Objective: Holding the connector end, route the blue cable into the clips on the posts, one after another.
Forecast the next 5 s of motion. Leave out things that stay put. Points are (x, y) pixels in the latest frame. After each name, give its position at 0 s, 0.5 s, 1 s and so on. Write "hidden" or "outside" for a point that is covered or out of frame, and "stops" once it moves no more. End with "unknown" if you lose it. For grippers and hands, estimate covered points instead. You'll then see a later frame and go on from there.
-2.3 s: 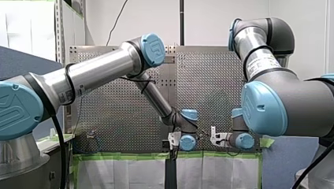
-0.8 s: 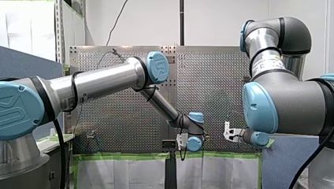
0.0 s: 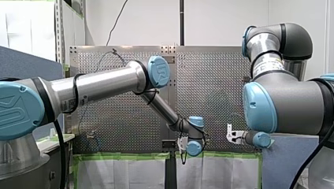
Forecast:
robot's left gripper: (202, 138) (201, 136) (201, 138) (200, 136) (197, 134) (194, 133) (192, 133) (192, 130) (193, 130) (196, 134) (198, 132)
robot's right gripper: (234, 136) (234, 134) (231, 133) (232, 136) (231, 131) (231, 130) (235, 125) (235, 124) (236, 127) stops

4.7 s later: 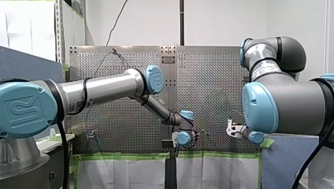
robot's left gripper: (196, 135) (200, 132) (201, 136) (204, 134) (205, 134) (205, 135) (207, 132) (203, 120) (193, 107) (189, 100) (185, 98)

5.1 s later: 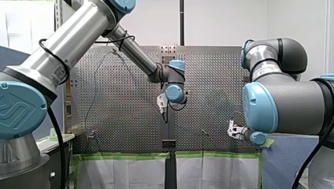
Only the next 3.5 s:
robot's left gripper: (184, 98) (179, 94) (174, 86) (163, 79) (152, 79) stops

